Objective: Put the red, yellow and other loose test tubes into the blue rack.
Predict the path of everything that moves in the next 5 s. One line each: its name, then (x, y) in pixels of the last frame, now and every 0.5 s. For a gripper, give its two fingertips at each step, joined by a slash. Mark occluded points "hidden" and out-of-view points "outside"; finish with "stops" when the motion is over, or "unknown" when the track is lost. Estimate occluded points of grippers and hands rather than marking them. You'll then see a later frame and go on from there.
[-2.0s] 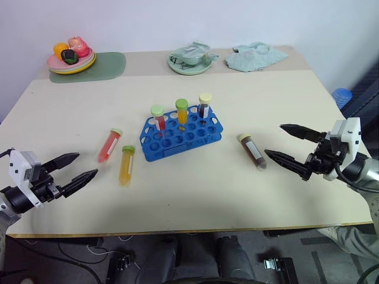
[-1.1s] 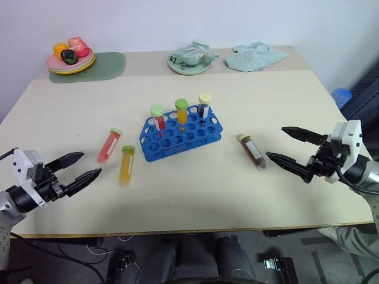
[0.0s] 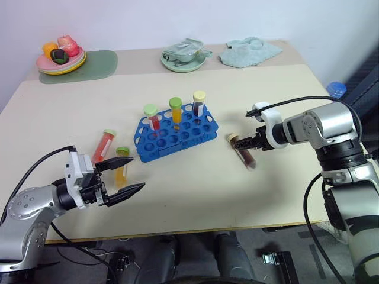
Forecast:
dark brown test tube with cream cap: (242, 151) (236, 145) (228, 140) (213, 116) (211, 101) (202, 109) (203, 112) (202, 117) (201, 123) (205, 122) (208, 122)
left gripper: (133, 158)/(146, 183) (135, 160)/(146, 185) (133, 160)/(145, 185) (128, 158)/(142, 182) (121, 156)/(135, 178) (118, 156)/(133, 178) (119, 154)/(134, 177) (111, 147)/(130, 166) (98, 137)/(123, 149) (91, 147)/(117, 147) (109, 150)/(129, 154)
right gripper: (249, 139)/(233, 146) (238, 131)/(226, 138) (227, 123)/(215, 130) (216, 95)/(202, 102) (219, 80)/(205, 86) (210, 87)/(196, 94) (209, 91)/(196, 98) (215, 96)/(199, 108) (224, 101)/(205, 121) (223, 141)/(223, 175) (221, 143)/(223, 178)

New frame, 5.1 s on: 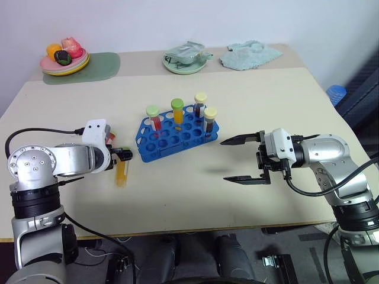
yellow test tube with green cap: (123, 167) (124, 166) (121, 166) (119, 166) (113, 169) (145, 110) (179, 116) (195, 121) (193, 121) (191, 119) (191, 122)
left gripper: (113, 150)/(132, 155) (116, 152)/(132, 157) (115, 154)/(128, 156) (113, 153)/(127, 154) (107, 159)/(121, 160) (137, 93)/(152, 97) (176, 106)/(187, 112) (190, 110)/(201, 116) (189, 111)/(200, 117) (187, 110)/(198, 115) (186, 113)/(198, 119)
right gripper: (220, 143)/(223, 178) (220, 142)/(223, 177) (220, 141)/(222, 176) (219, 140)/(221, 175) (218, 137)/(220, 173) (221, 131)/(219, 164) (241, 126)/(232, 158) (249, 127)/(238, 159) (252, 126)/(241, 158) stops

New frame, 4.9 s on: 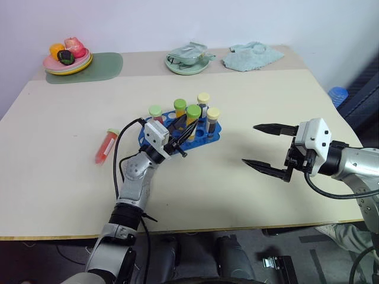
yellow test tube with green cap: (192, 123) (189, 119) (189, 121) (191, 131) (190, 131) (188, 131) (185, 131) (184, 131) (184, 131) (186, 131) (189, 131)
red test tube with pale green cap: (107, 146) (106, 147) (107, 147) (107, 147) (107, 147) (105, 147) (102, 148) (99, 149) (101, 147) (132, 111) (162, 122)
left gripper: (187, 114)/(198, 120) (185, 111)/(196, 116) (184, 112)/(195, 118) (185, 124)/(196, 129) (154, 110)/(174, 122) (96, 103)/(123, 112) (96, 121)/(115, 134) (95, 134)/(117, 143) (98, 137)/(111, 141) (127, 101)/(142, 105) (156, 112)/(171, 118)
right gripper: (253, 127)/(242, 159) (253, 127)/(242, 159) (256, 130)/(245, 162) (262, 131)/(249, 162) (255, 131)/(243, 161) (245, 130)/(235, 160) (241, 130)/(231, 159) (242, 131)/(230, 160) (240, 131)/(229, 161) (246, 131)/(234, 160) (262, 130)/(247, 157)

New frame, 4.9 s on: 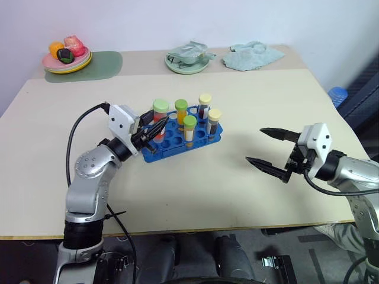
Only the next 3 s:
red test tube with pale green cap: (160, 121) (168, 127) (166, 129) (167, 131) (168, 134) (165, 136) (162, 138)
left gripper: (154, 111)/(169, 117) (163, 118)/(176, 124) (161, 120)/(174, 126) (162, 123)/(176, 129) (156, 127)/(170, 136) (136, 134)/(153, 147) (120, 143)/(141, 159)
right gripper: (259, 130)/(245, 157) (271, 133)/(255, 160) (271, 130)/(254, 158) (270, 130)/(253, 157) (268, 131)/(252, 158) (266, 133)/(250, 158) (271, 139)/(253, 162)

